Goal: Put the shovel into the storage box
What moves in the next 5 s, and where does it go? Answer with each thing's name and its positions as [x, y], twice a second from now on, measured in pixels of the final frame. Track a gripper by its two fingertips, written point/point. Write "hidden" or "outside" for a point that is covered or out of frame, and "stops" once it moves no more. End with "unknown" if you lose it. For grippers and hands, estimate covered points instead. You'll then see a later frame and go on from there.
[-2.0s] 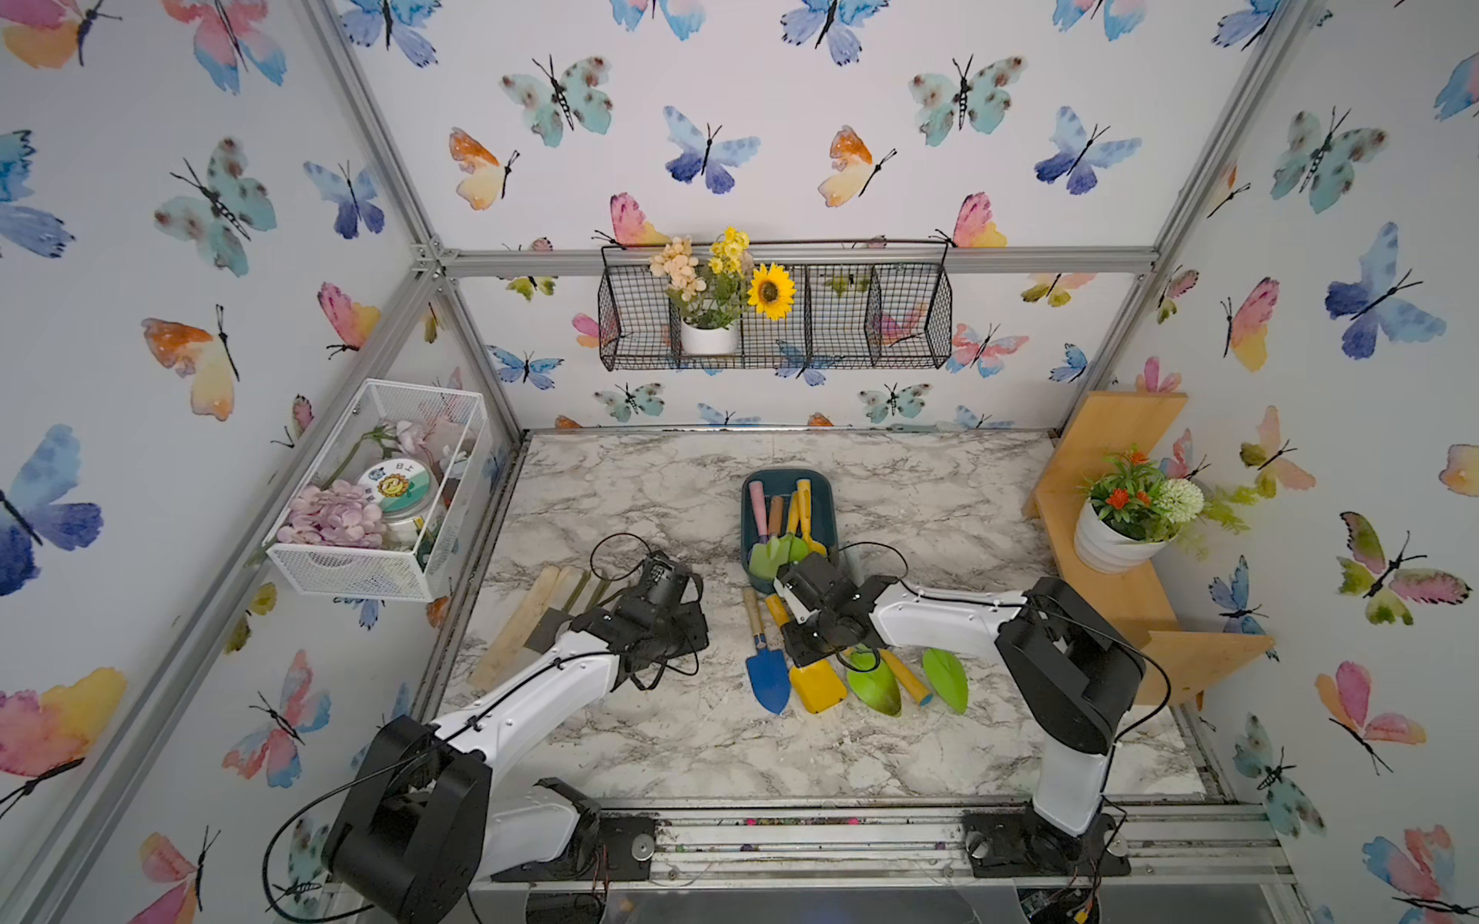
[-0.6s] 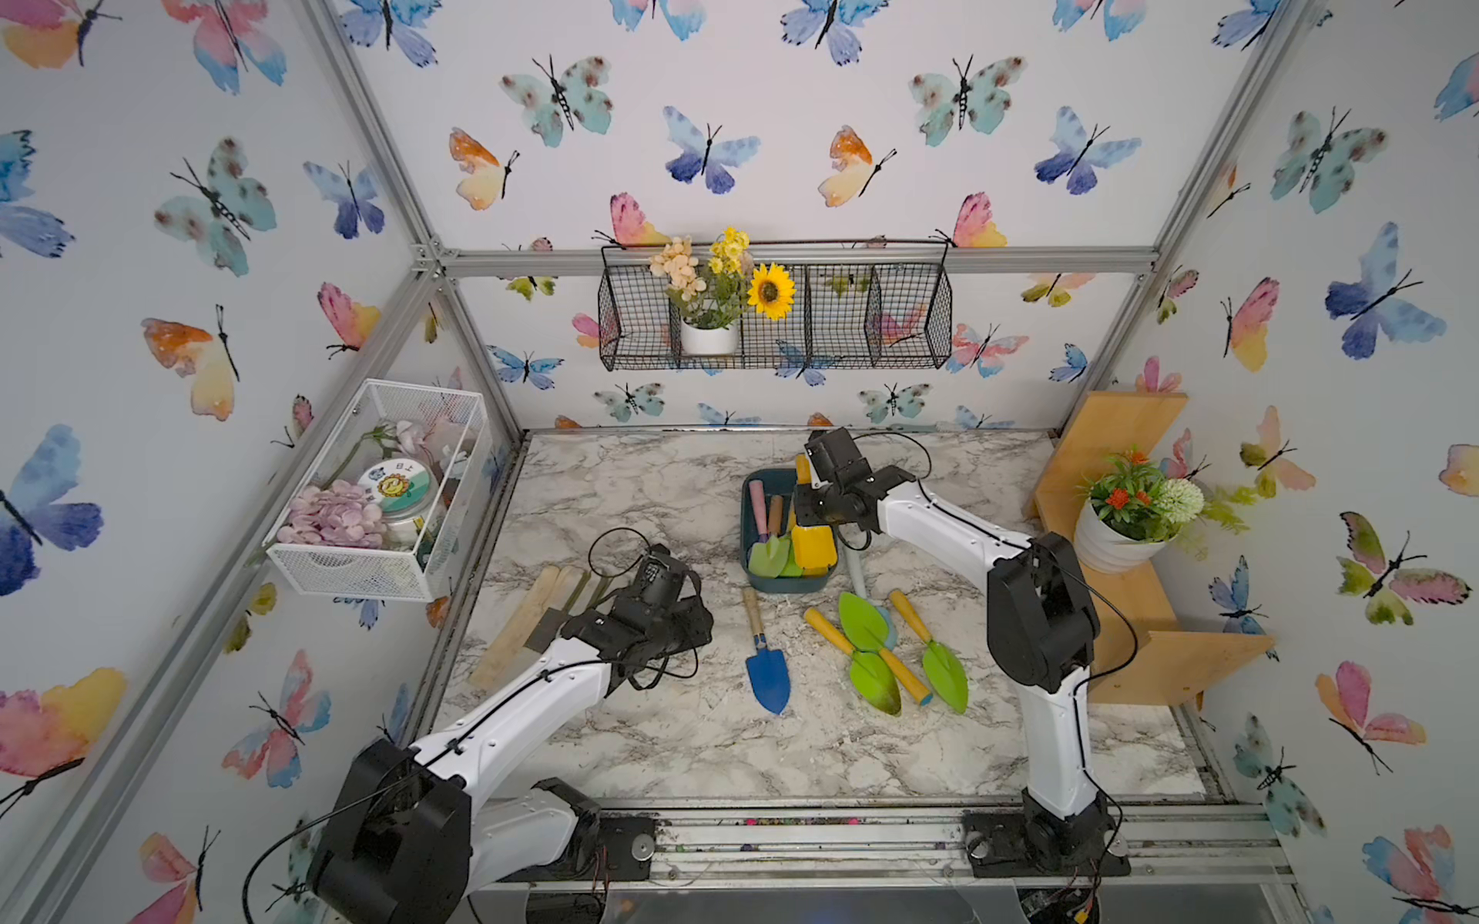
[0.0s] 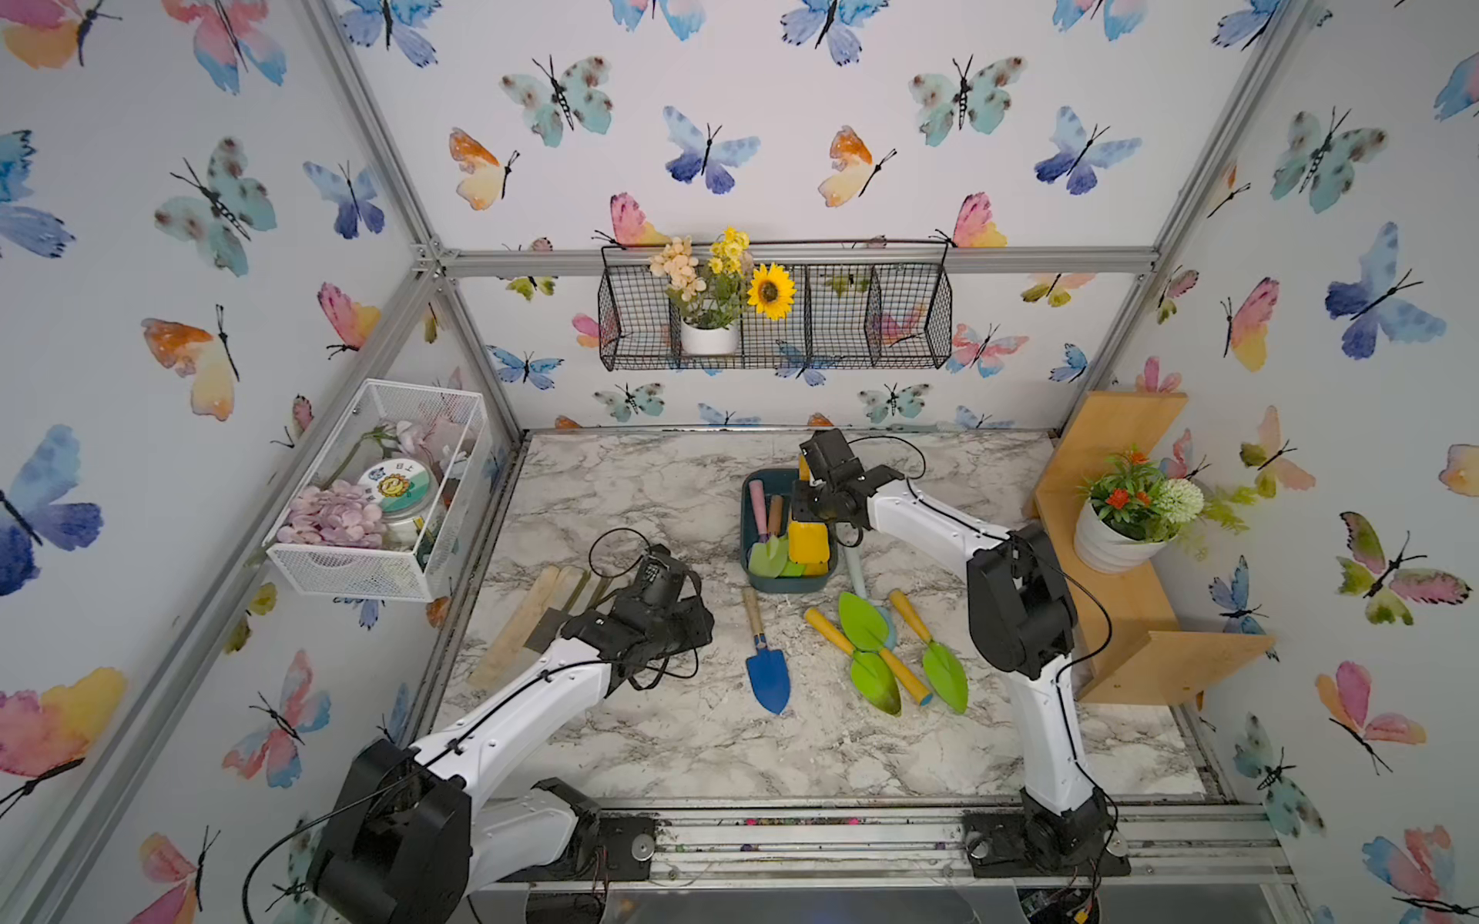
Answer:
dark blue shovel with wooden handle: [765, 658] [765, 658] [765, 658] [765, 658] [765, 658] [765, 658] [765, 658] [765, 658] [750, 669] [748, 650] [765, 608]
left gripper: [707, 635]/[700, 614] [709, 635]/[702, 614] [719, 642]/[712, 621] [732, 643]/[726, 622] [744, 648]/[744, 626] [748, 647]/[760, 631] [746, 640]/[774, 635] [752, 640]/[768, 637] [742, 647]/[756, 647] [741, 629]/[755, 629] [758, 587]/[772, 587]
right gripper: [797, 508]/[813, 506] [802, 519]/[822, 517] [810, 521]/[831, 519] [823, 548]/[844, 545] [834, 590]/[856, 588] [839, 614]/[862, 615] [843, 628]/[867, 631] stops

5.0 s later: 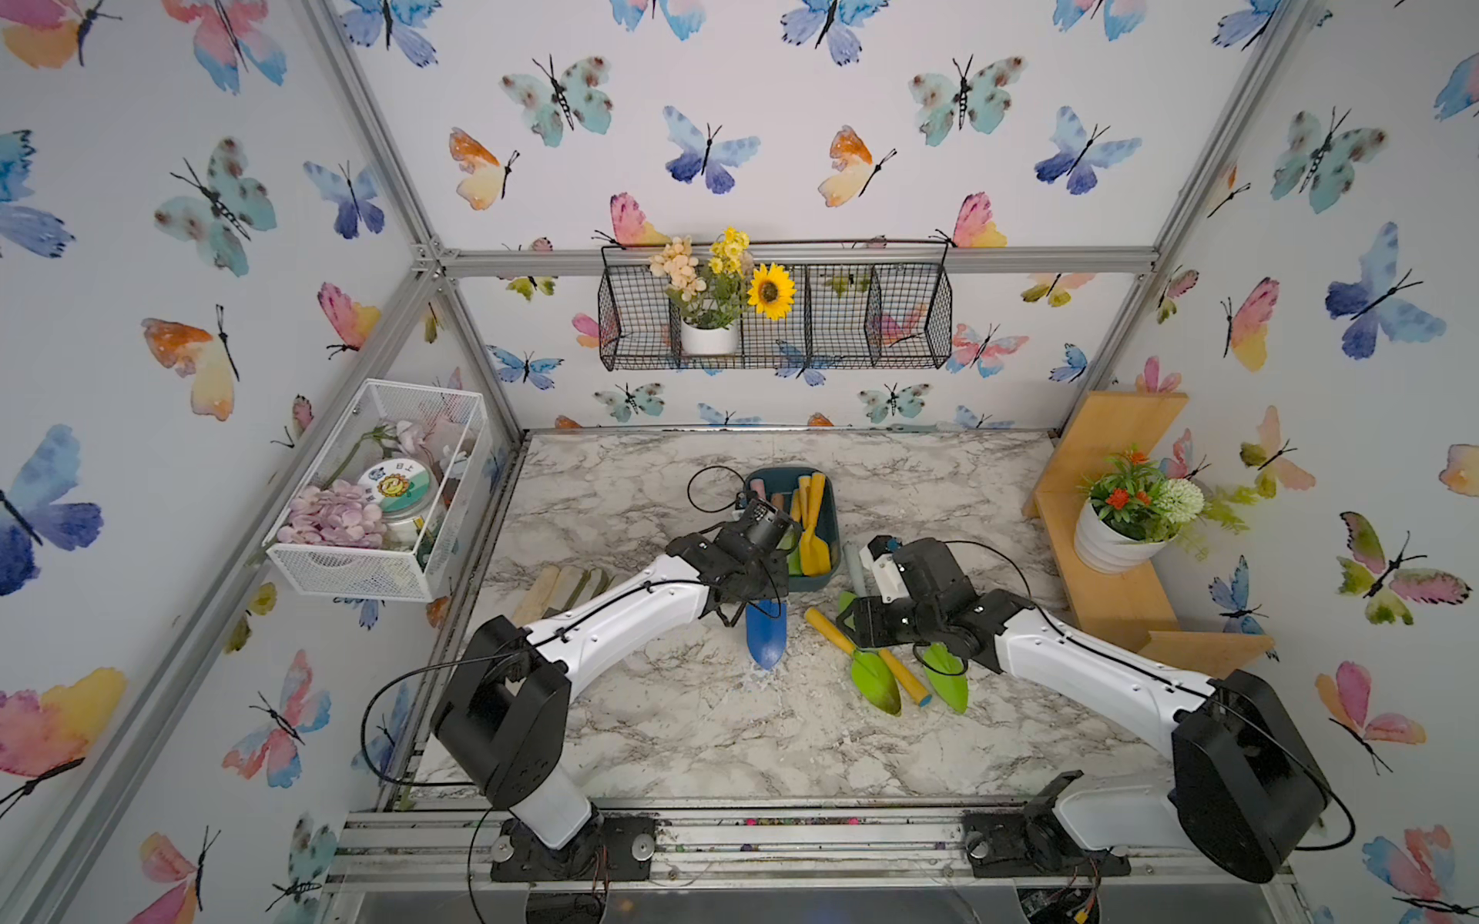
dark blue shovel with wooden handle: [765, 608] [771, 556] [772, 529] stops
left gripper: [758, 587]/[772, 587] [766, 537]/[780, 537] [767, 512]/[781, 512] [765, 510]/[779, 510] [762, 519]/[781, 519] [756, 530]/[781, 530] [741, 560]/[765, 558] [745, 607]/[765, 595] [763, 634]/[780, 613] [772, 640]/[789, 617] [774, 640]/[790, 617]
right gripper: [843, 628]/[867, 631] [843, 627]/[867, 629] [843, 626]/[867, 628] [843, 626]/[867, 628] [843, 625]/[867, 627] [841, 616]/[864, 618] [839, 603]/[862, 606] [858, 598]/[881, 600] [881, 606]/[905, 605] [891, 619]/[916, 614] [895, 626]/[919, 619]

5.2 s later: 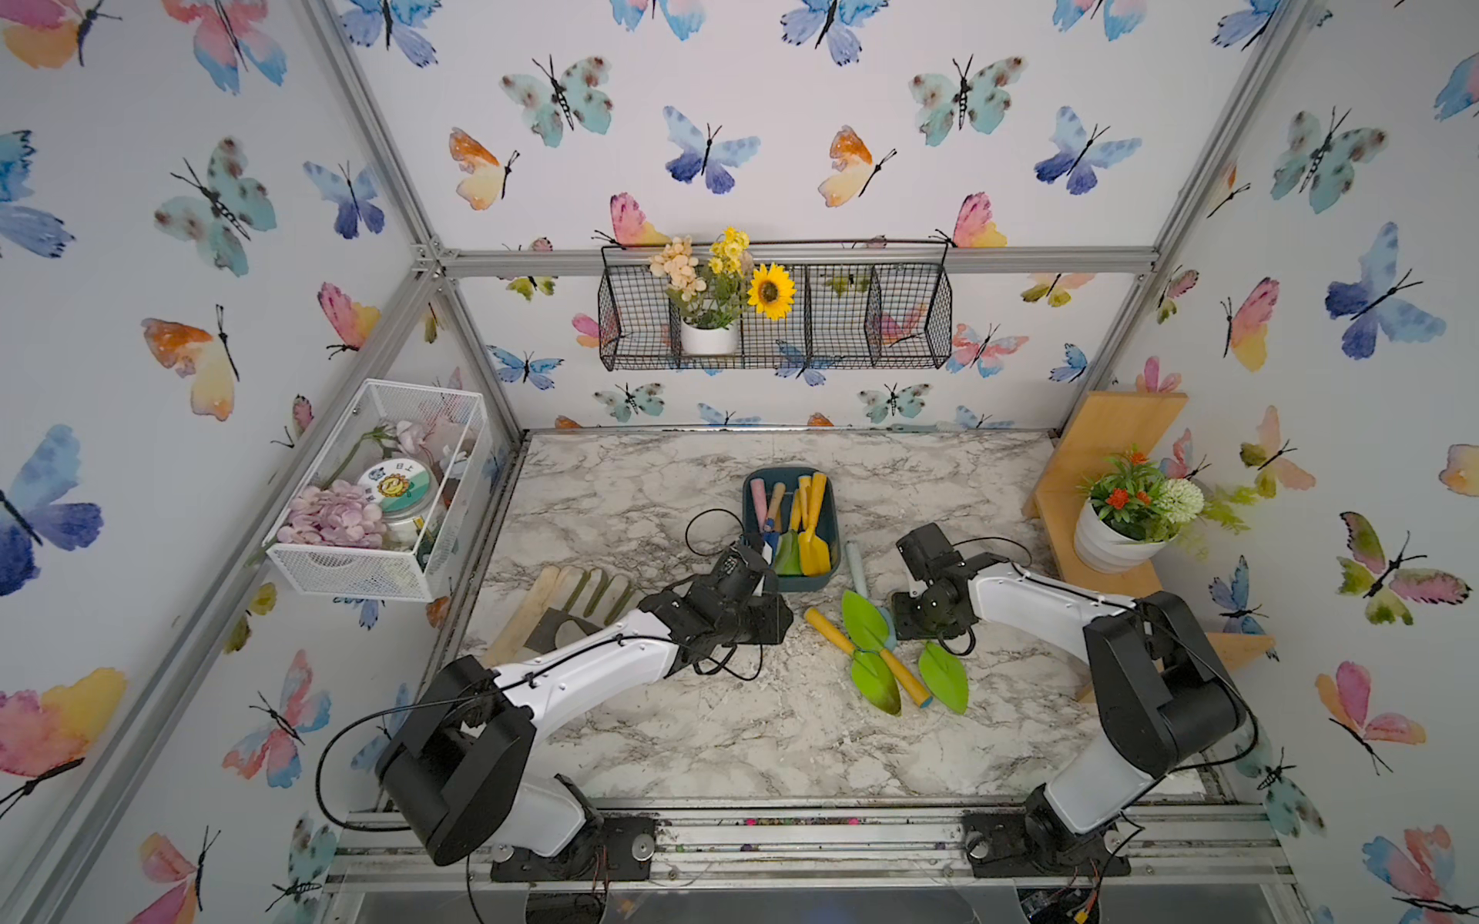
green shovel with yellow handle: [931, 656] [924, 658] [920, 628] [904, 571] [855, 524] [816, 513] [811, 521] stops
left gripper: [774, 640]/[790, 617] [774, 642]/[790, 619] [772, 640]/[788, 617] [739, 621]/[753, 598] [733, 626]/[746, 603] [728, 633]/[742, 610] [728, 635]/[742, 612] [728, 635]/[742, 612] [733, 638]/[746, 615] [744, 644]/[758, 621] [756, 650]/[770, 627]
right gripper: [897, 628]/[920, 621] [902, 626]/[920, 621] [904, 596]/[920, 594] [892, 543]/[908, 541] [848, 497]/[864, 494] [811, 485]/[825, 485] [802, 495]/[818, 493] [802, 499]/[821, 497] [808, 515]/[831, 513] [823, 545]/[847, 543] [839, 574]/[862, 573]

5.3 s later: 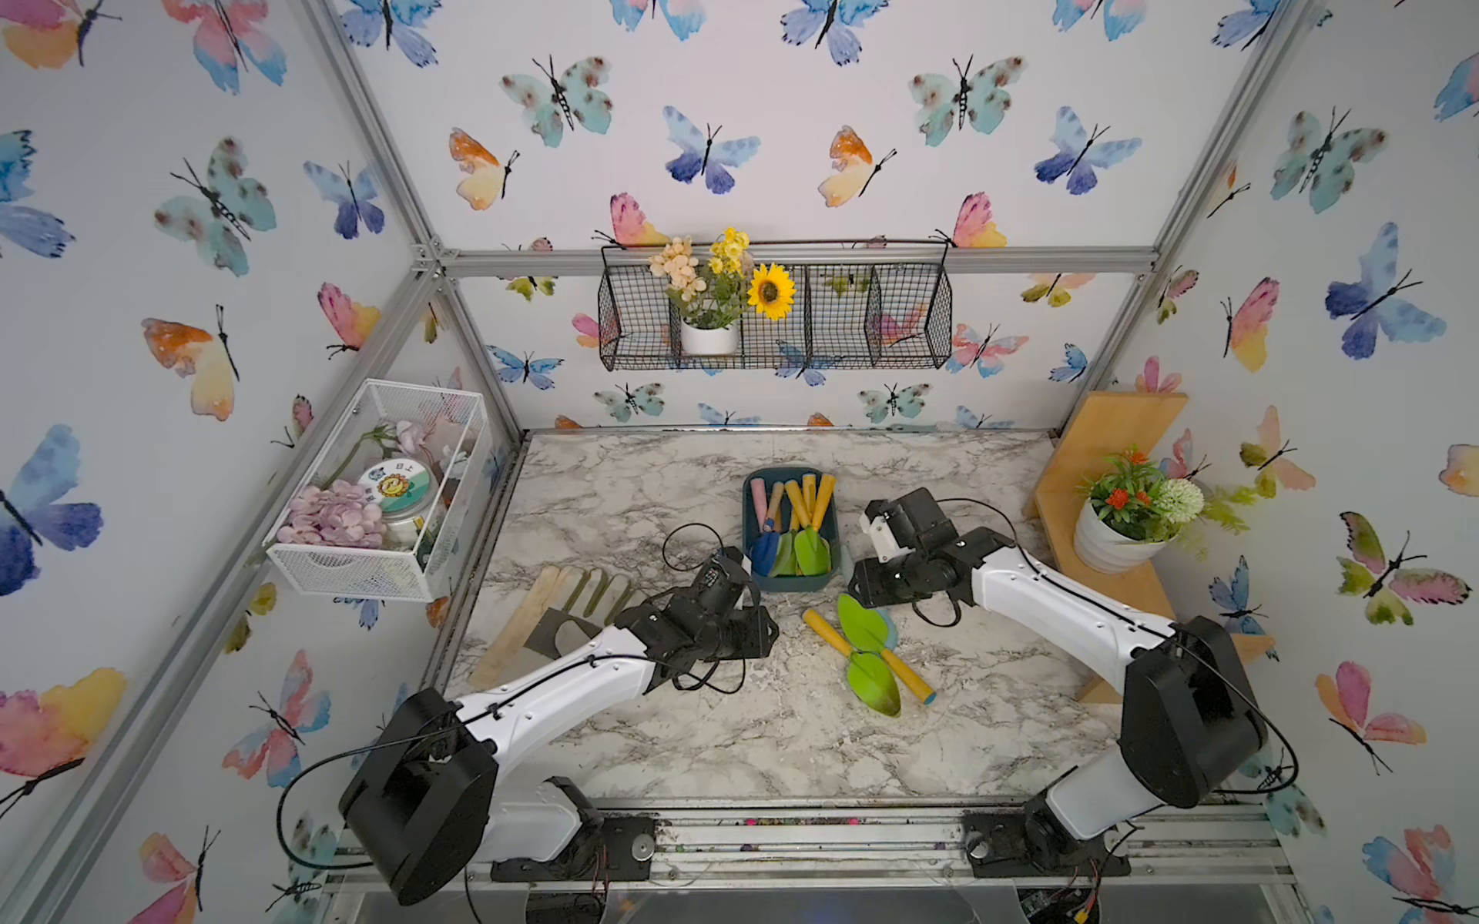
green shovel with yellow handle: [857, 665] [857, 665] [856, 667] [848, 664] [832, 644] [800, 596] [761, 537] [763, 525] stops
left gripper: [763, 654]/[776, 631] [756, 664]/[770, 641] [756, 665]/[770, 642] [753, 663]/[767, 640] [741, 650]/[755, 627] [723, 633]/[737, 610] [717, 632]/[731, 609] [714, 640]/[728, 617] stops
right gripper: [848, 591]/[871, 591] [833, 635]/[855, 626] [827, 648]/[846, 638] [824, 647]/[840, 639] [812, 626]/[828, 620] [782, 580]/[798, 574] [747, 521]/[763, 518] [750, 508]/[766, 507] [756, 505]/[773, 505] [761, 511]/[779, 511] [765, 517]/[786, 517]

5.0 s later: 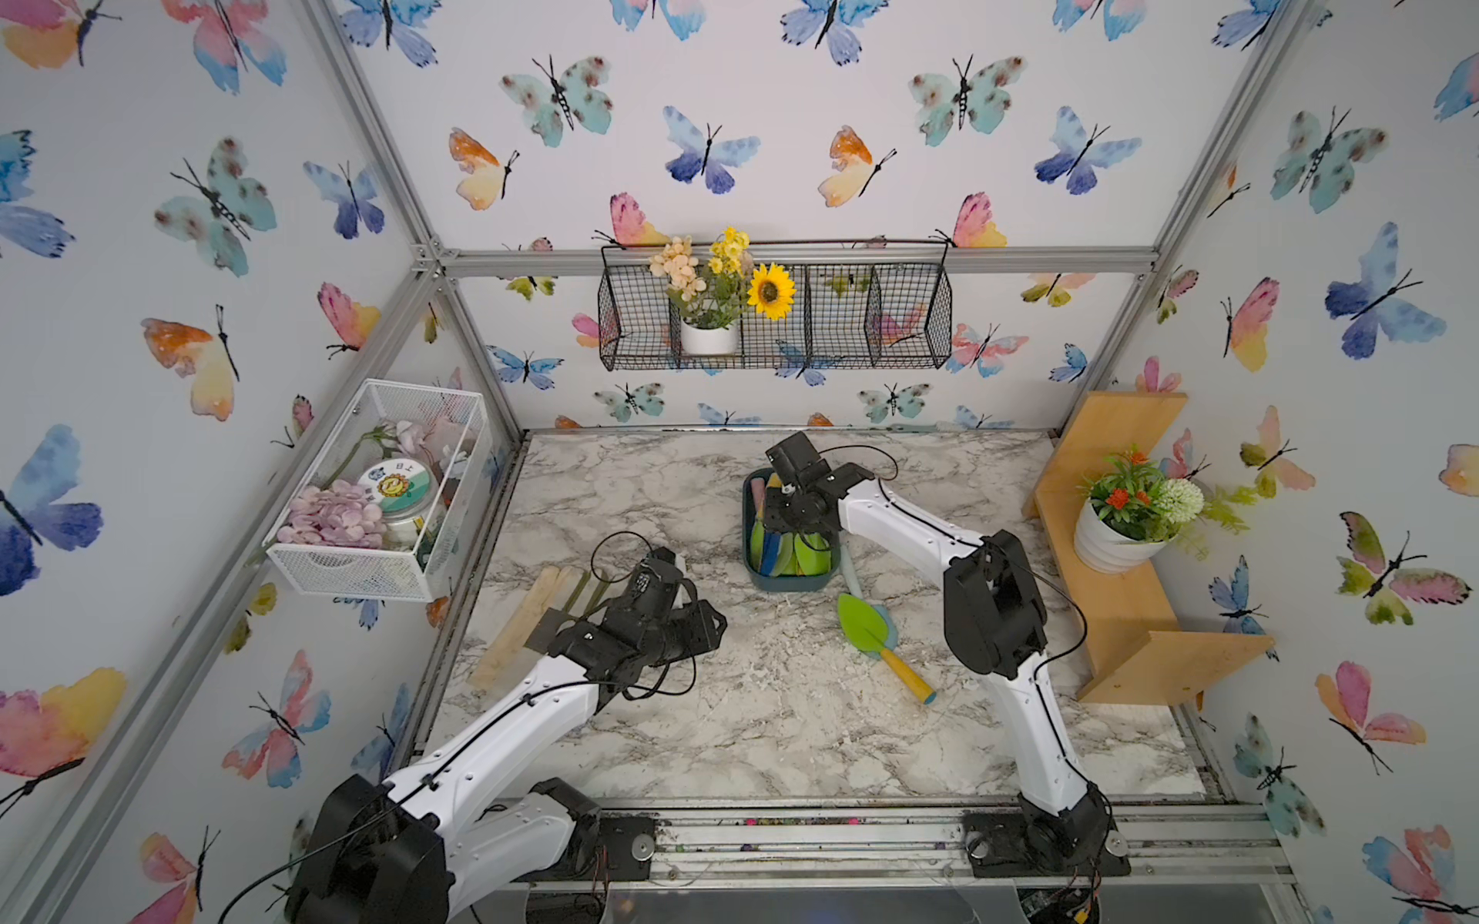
green shovel with blue-tipped yellow handle: [880, 642] [880, 642] [880, 642] [880, 642] [880, 642] [882, 642] [888, 630] [901, 616] [927, 612] stops
left gripper: [714, 647]/[728, 624] [736, 652]/[750, 629] [758, 656]/[772, 633] [769, 659]/[783, 636] [772, 661]/[786, 638] [774, 657]/[788, 634] [775, 655]/[789, 632] [776, 654]/[790, 631] [776, 654]/[790, 631] [763, 653]/[777, 630] [740, 647]/[754, 624]
right gripper: [765, 517]/[786, 517] [807, 560]/[827, 556] [850, 602]/[868, 594] [875, 638]/[894, 627] [890, 670]/[908, 656] [890, 672]/[906, 662] [891, 661]/[907, 654] [898, 646]/[914, 642] [920, 634]/[939, 631] [904, 609]/[928, 607] [866, 587]/[889, 582]

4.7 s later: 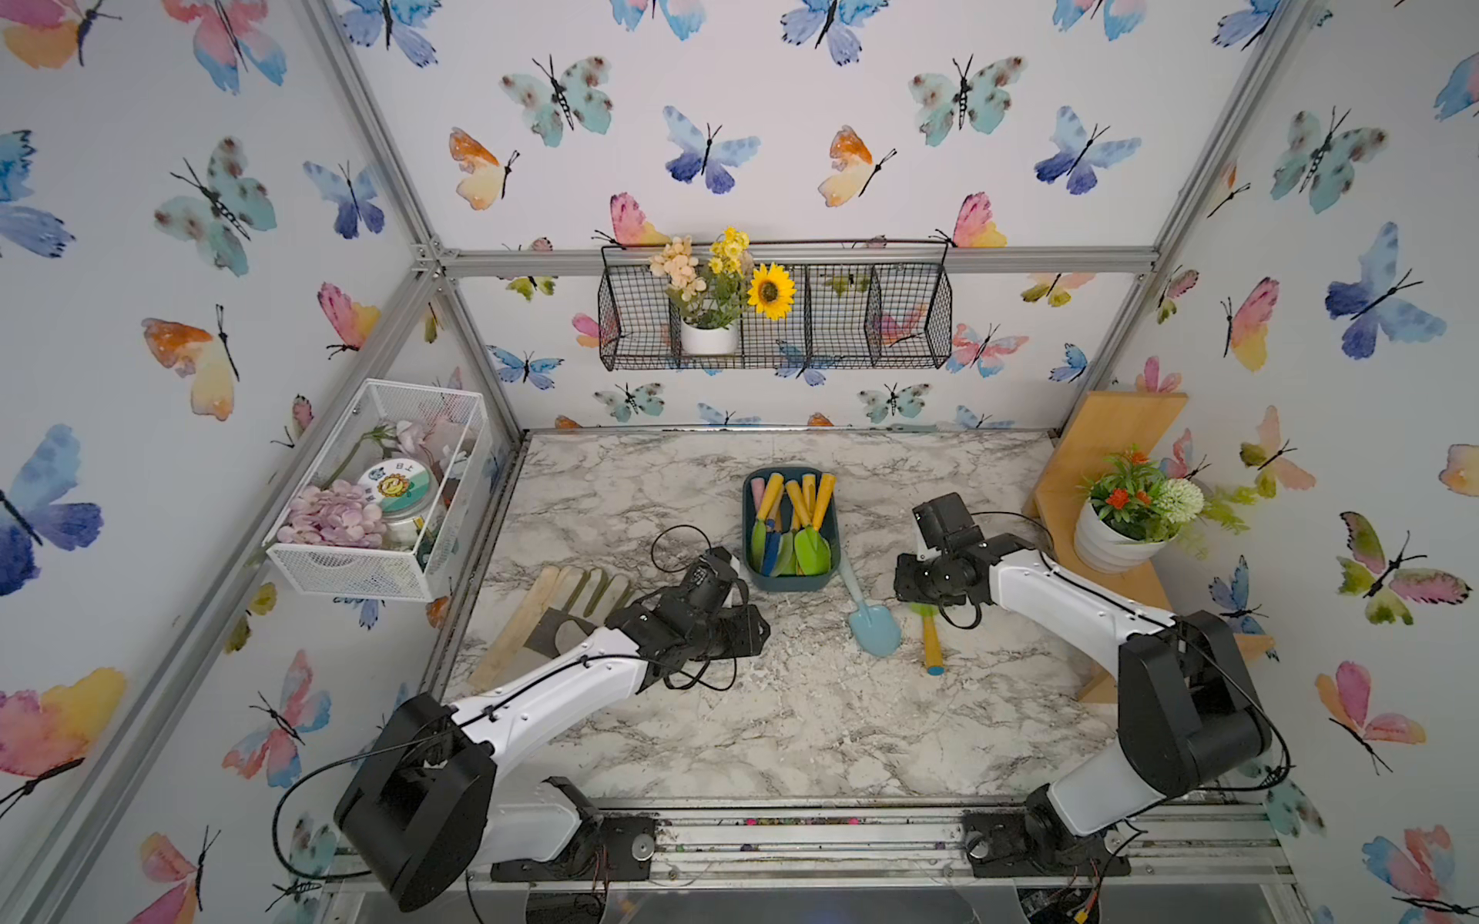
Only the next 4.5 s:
light blue shovel: [867, 608] [867, 608] [867, 608] [867, 608] [865, 600] [857, 550] [797, 529] [781, 529] stops
left gripper: [756, 651]/[770, 628] [730, 644]/[744, 621] stops
right gripper: [897, 591]/[920, 589] [846, 584]/[869, 577] [845, 584]/[865, 578] [850, 584]/[863, 581] [852, 575]/[866, 573] [848, 527]/[862, 527] [790, 506]/[804, 506] [776, 508]/[790, 508] [776, 508]/[795, 508] [792, 511]/[813, 511]

